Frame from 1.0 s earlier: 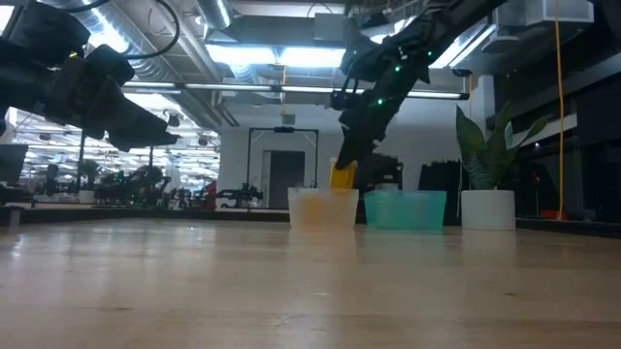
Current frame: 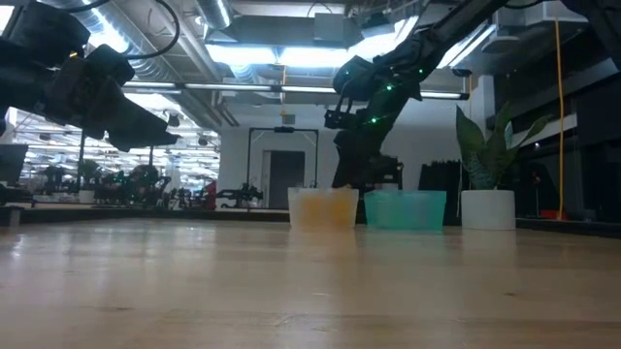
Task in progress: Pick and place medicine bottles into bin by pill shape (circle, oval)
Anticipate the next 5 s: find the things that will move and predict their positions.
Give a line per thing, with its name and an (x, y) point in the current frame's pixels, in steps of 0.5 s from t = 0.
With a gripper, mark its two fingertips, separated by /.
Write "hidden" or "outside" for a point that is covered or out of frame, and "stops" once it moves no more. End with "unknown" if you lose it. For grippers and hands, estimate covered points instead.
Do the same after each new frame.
robot's right gripper: (334, 187)/(341, 185) (318, 132)/(325, 135) (336, 132)/(341, 137) (333, 117)/(338, 118) (323, 144)/(324, 154) (419, 67)/(406, 83) (519, 20)/(487, 48) (532, 62)/(496, 82) stops

